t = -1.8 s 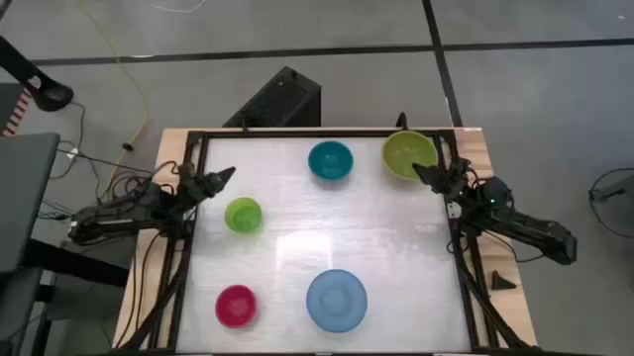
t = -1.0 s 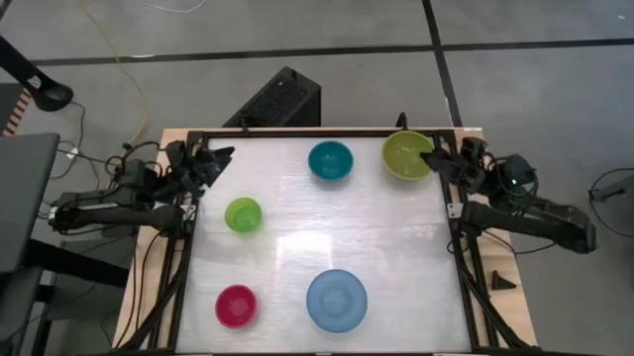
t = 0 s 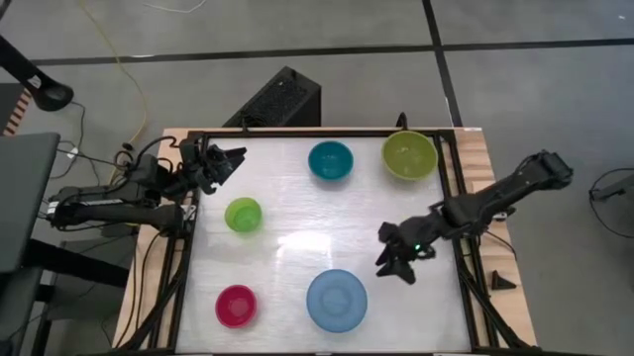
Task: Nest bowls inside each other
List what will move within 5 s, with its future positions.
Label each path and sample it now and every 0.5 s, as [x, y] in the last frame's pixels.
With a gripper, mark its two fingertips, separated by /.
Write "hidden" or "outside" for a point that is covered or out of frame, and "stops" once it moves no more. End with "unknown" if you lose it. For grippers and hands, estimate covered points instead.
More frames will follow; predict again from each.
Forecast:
light blue bowl: [337, 301] [337, 301] [335, 305] [336, 235] [357, 175] [404, 146] [414, 147] [412, 152] [410, 155] stops
robot's right gripper: [378, 277]/[377, 266] [356, 285]/[359, 276] [346, 290]/[348, 285] [327, 237]/[328, 237] [375, 154]/[375, 154] [424, 143]/[424, 143] [436, 147]/[436, 147] [432, 152]/[434, 152] [428, 152]/[434, 153] [425, 143]/[438, 146] [396, 152]/[398, 150]

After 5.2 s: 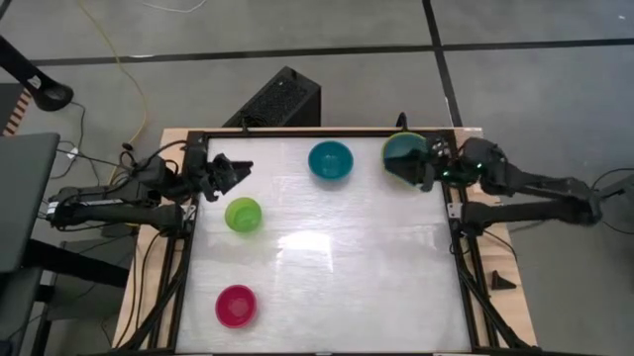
teal bowl: [331, 160] [331, 160] [331, 160] [331, 160] [336, 159] [359, 155] [382, 152] [402, 149] [407, 153] [411, 157] [410, 162]
robot's left gripper: [253, 163]/[250, 169] [252, 162]/[249, 167] [253, 167]/[249, 173] [253, 167]/[249, 172] [253, 167]/[249, 173] [253, 167]/[250, 173] [253, 168]/[251, 174] [253, 168]/[251, 174] [254, 173]/[250, 180] stops
robot's right gripper: [382, 166]/[380, 161] [334, 206]/[334, 195] [329, 192]/[334, 179] [323, 188]/[326, 175] [328, 185]/[332, 176] [317, 163]/[318, 162] [359, 164]/[360, 163] [392, 171]/[393, 170] [403, 169]/[404, 168] [398, 167]/[400, 166] [387, 172]/[402, 163]

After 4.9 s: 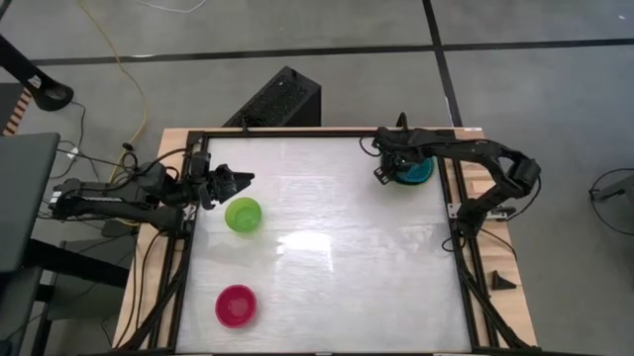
small lime green bowl: [243, 215] [243, 215] [243, 215] [243, 215] [282, 221] [328, 183] [371, 168] [384, 154] [381, 149] [373, 148] [371, 149]
robot's left gripper: [254, 175]/[249, 181] [257, 193]/[257, 198] [257, 226]/[262, 235] [250, 224]/[261, 234] [289, 245]/[290, 246] [332, 197]/[332, 197] [374, 182]/[374, 182] [386, 169]/[386, 169] [381, 161]/[381, 161] [374, 162]/[374, 162] [375, 165]/[375, 165]
robot's right gripper: [389, 173]/[402, 165] [372, 163]/[386, 155] [372, 164]/[379, 155] [367, 173]/[374, 164] [366, 177]/[371, 168] [373, 180]/[371, 169] [406, 178]/[407, 167] [436, 164]/[434, 151] [424, 180]/[431, 168] [419, 198]/[430, 183] [401, 196]/[412, 183]

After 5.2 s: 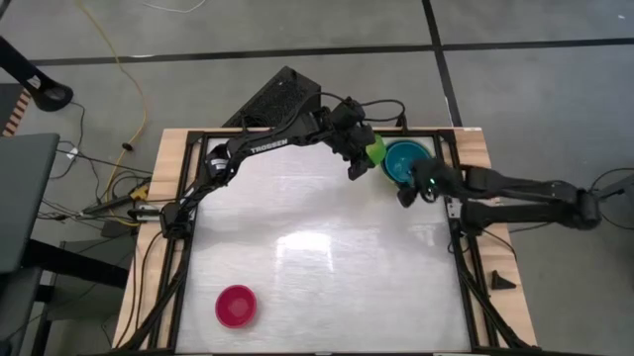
light blue bowl: [407, 161] [407, 161] [399, 165] [375, 178] [343, 195] [323, 206] stops
teal bowl: [408, 163] [408, 163] [399, 166] [375, 179] [344, 197] [324, 208] stops
large olive green bowl: [407, 162] [407, 162] [399, 166] [375, 178] [343, 196] [323, 206] stops
small lime green bowl: [371, 149] [373, 144] [369, 137] [353, 122] [323, 105] [304, 127] [316, 188] [320, 196] [324, 205] stops
robot's left gripper: [375, 166]/[375, 166] [377, 159]/[377, 159] [375, 156]/[375, 156] [358, 137]/[358, 137] [329, 118]/[329, 118] [299, 143]/[299, 143] [313, 205]/[313, 205] [325, 219]/[325, 219] [330, 217]/[330, 217] [332, 217]/[334, 224] [322, 210]/[324, 222]
robot's right gripper: [394, 184]/[406, 173] [394, 169]/[402, 165] [380, 178]/[380, 178] [355, 185]/[355, 185] [319, 209]/[319, 209] [316, 212]/[321, 208] [366, 171]/[377, 164] [414, 155]/[418, 149] [416, 162]/[419, 154] stops

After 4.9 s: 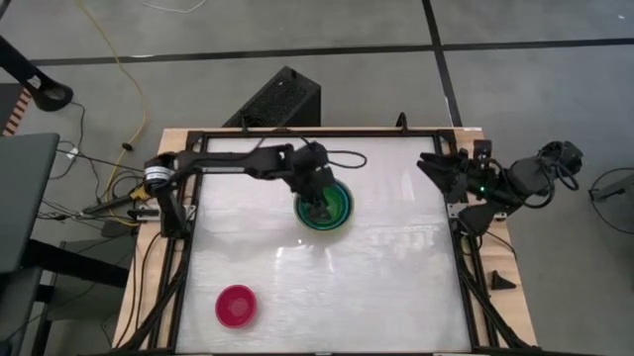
magenta bowl: [236, 307] [236, 307] [236, 307] [236, 307] [236, 307] [236, 307] [256, 302] [309, 224] [323, 216] [331, 210] [330, 208]
robot's left gripper: [330, 208]/[333, 219] [280, 231]/[280, 246] [254, 255]/[256, 269] [240, 269]/[243, 283] [233, 277]/[237, 291] [234, 283]/[238, 296] [260, 293]/[260, 294] [312, 219]/[312, 219] [323, 206]/[323, 206] [329, 200]/[334, 204] [319, 177]/[329, 186]
robot's right gripper: [416, 165]/[419, 157] [415, 166]/[419, 158] [415, 167]/[419, 158] [416, 167]/[419, 158] [416, 166]/[419, 158] [416, 165]/[419, 157] [417, 164]/[419, 157] [417, 164]/[419, 157] [417, 169]/[418, 161] [419, 177]/[419, 168] [400, 191]/[404, 181]

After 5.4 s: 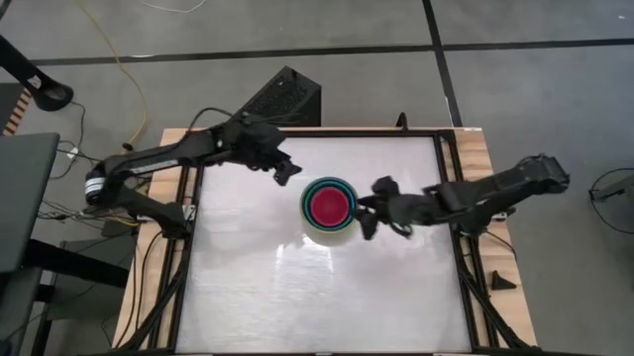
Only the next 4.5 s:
robot's left gripper: [292, 158]/[303, 168] [263, 157]/[273, 171] [252, 164]/[262, 178] [251, 164]/[262, 178] [251, 164]/[262, 178] [250, 163]/[261, 178] [212, 151]/[220, 167] [212, 161]/[216, 174] [225, 172]/[229, 183] [238, 182]/[242, 194]
robot's right gripper: [352, 210]/[360, 201] [336, 186]/[336, 186] [333, 181]/[333, 181] [333, 179]/[333, 179] [337, 178]/[337, 178] [331, 175]/[333, 174] [371, 169]/[373, 164] [439, 157]/[439, 152] [436, 171]/[435, 167] [419, 192]/[417, 188]

